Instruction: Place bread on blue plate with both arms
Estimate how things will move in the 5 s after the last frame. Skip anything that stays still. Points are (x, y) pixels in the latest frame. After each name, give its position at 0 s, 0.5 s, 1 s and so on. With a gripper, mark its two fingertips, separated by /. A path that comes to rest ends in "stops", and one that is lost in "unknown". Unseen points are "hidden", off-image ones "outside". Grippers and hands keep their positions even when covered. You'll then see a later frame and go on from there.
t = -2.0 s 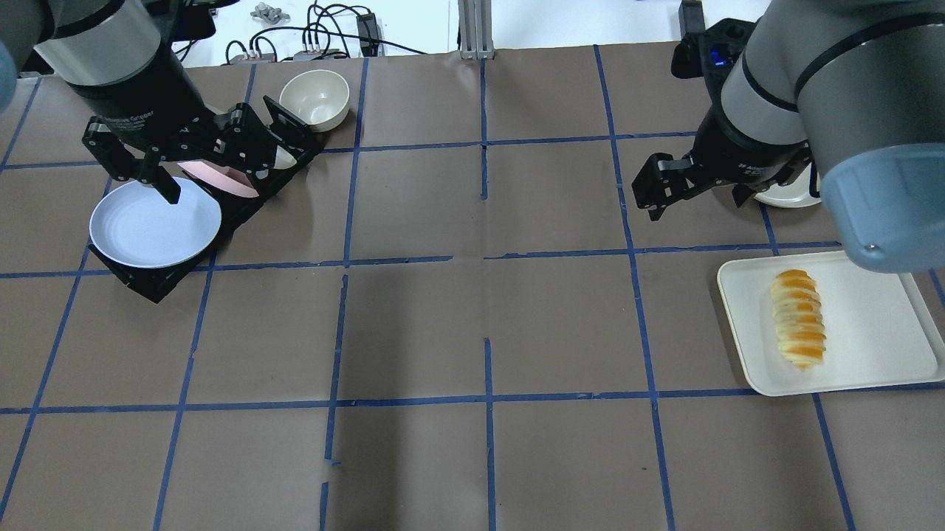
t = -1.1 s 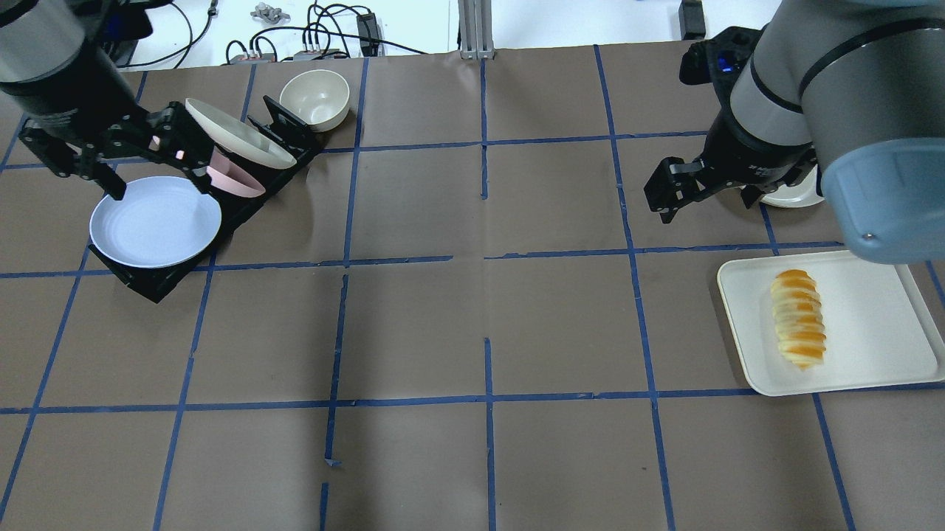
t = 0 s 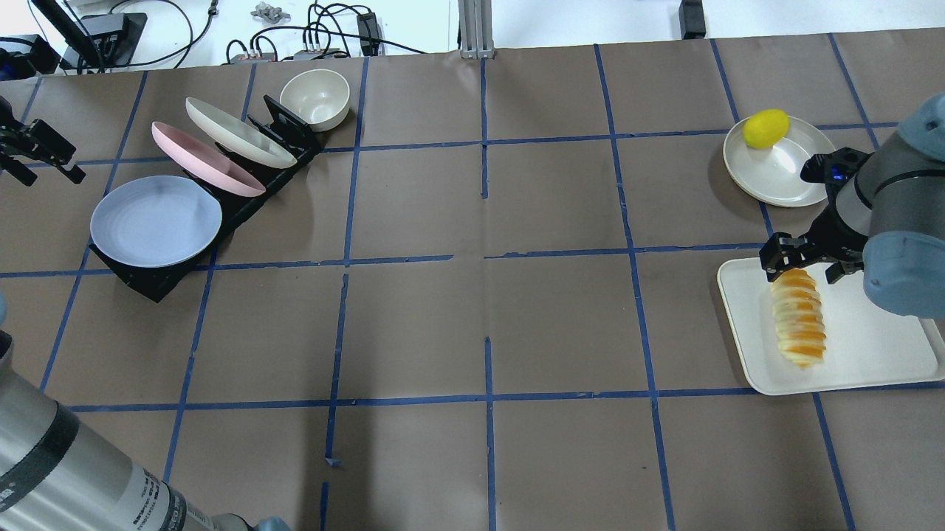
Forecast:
blue plate: (155, 221) (155, 221) (155, 221) (154, 218) (136, 216) (134, 240) (263, 236) (397, 232) (471, 232) (473, 237) (475, 240)
golden bread roll: (799, 317) (799, 317) (794, 323) (793, 324) (807, 308) (863, 267) (813, 252) (759, 238) (693, 232) (612, 237) (530, 234)
robot's left gripper: (34, 181)/(79, 179) (77, 197)/(115, 194) (101, 209)/(123, 207) (107, 206)/(109, 205) (83, 200)/(85, 200) (76, 224)/(78, 224) (215, 228)/(218, 228) (362, 215)/(365, 215) (429, 216)/(432, 216) (372, 179)/(407, 176) (250, 161)/(315, 157)
robot's right gripper: (771, 277)/(826, 279) (776, 287)/(827, 293) (763, 303)/(812, 310) (768, 306)/(802, 311) (786, 291)/(800, 291) (835, 246)/(850, 247) (859, 202)/(871, 201) (758, 197)/(770, 195) (658, 219)/(667, 216) (575, 227)/(583, 224) (516, 212)/(524, 210)

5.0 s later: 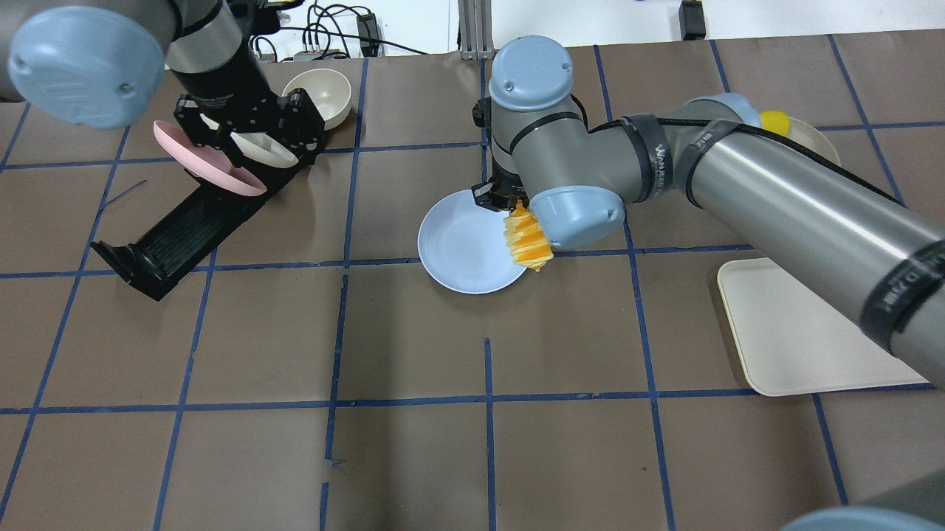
golden bread roll: (524, 232) (489, 226) (478, 227) stops
robot's left gripper: (244, 161)/(310, 158) (201, 173)/(277, 170) (195, 168)/(273, 165) (196, 168)/(274, 164) (194, 167)/(272, 164) (174, 172)/(252, 165) stops
robot's right gripper: (513, 211)/(521, 209) (479, 207)/(486, 206) (470, 209)/(477, 207) (468, 220)/(476, 218) (448, 226)/(492, 216) (452, 198)/(505, 186) (523, 118)/(584, 111) (641, 81)/(710, 82) (678, 147)/(753, 149) (673, 165)/(751, 160) (653, 160)/(730, 152)

